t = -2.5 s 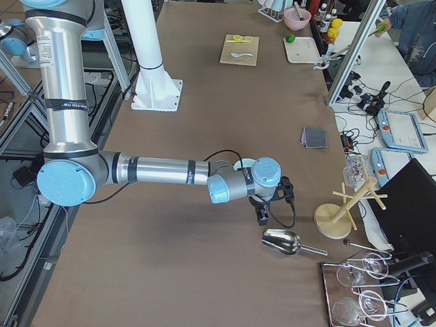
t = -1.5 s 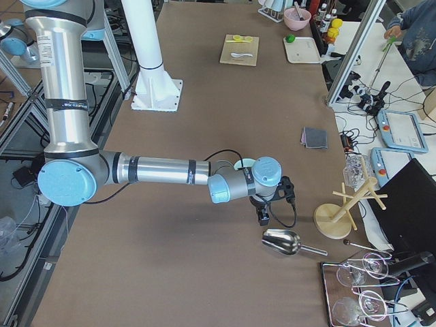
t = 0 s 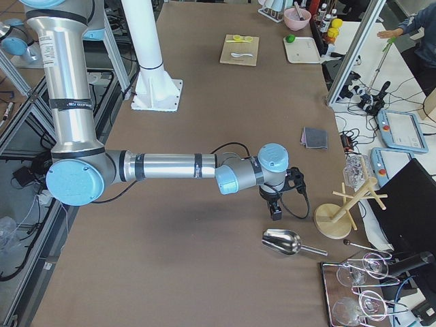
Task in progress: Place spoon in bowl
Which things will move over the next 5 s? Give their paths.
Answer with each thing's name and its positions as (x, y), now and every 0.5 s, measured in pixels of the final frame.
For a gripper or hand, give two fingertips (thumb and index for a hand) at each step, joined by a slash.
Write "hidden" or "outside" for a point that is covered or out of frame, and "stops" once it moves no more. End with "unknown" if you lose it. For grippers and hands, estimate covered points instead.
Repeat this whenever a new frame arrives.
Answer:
light green bowl: hidden hidden (246, 172) (246, 172) (246, 160) (245, 143) (240, 112) (235, 98) (229, 93) (225, 89) (225, 89)
left gripper: (275, 219)/(279, 219) (267, 204)/(271, 204) (259, 191)/(264, 190) (254, 193)/(259, 193) (252, 179)/(256, 179) (251, 159)/(255, 158) (242, 123)/(245, 122) (234, 108)/(237, 107) (227, 102)/(231, 102) (223, 99)/(227, 99) (225, 103)/(229, 103)
right gripper: outside outside outside outside outside (253, 13)/(253, 11) (251, 33)/(251, 31) (248, 45)/(248, 42) (245, 51)/(245, 49) (243, 56)/(243, 53) (243, 57)/(243, 55)
human hand: (382, 37)/(377, 34) (399, 35)/(395, 35) (414, 33)/(411, 36) outside outside outside outside outside outside outside outside

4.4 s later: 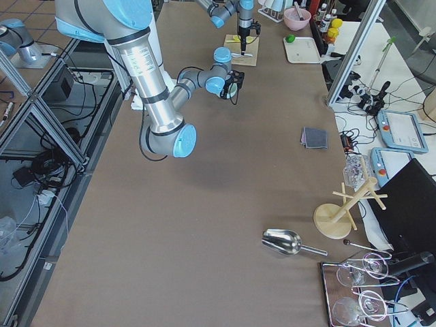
white spoon: (241, 55) (241, 55) (241, 55) (241, 58) (240, 60) (237, 68) (233, 79) (230, 88) stops
left gripper: (223, 98)/(227, 98) (224, 102)/(228, 102) (226, 106)/(230, 106) (230, 112)/(234, 112) (235, 118)/(239, 118) (238, 130)/(242, 130) (241, 145)/(245, 145) (244, 163)/(249, 162) (248, 194)/(253, 193) (246, 212)/(252, 211) (244, 230)/(250, 229)
right gripper: (243, 56)/(243, 53) (243, 57)/(243, 54) (242, 57)/(242, 55) (242, 58)/(242, 57) (241, 60)/(241, 58) (240, 63)/(240, 62) (238, 69)/(238, 67) (239, 68)/(239, 65) (251, 37)/(251, 35) outside outside

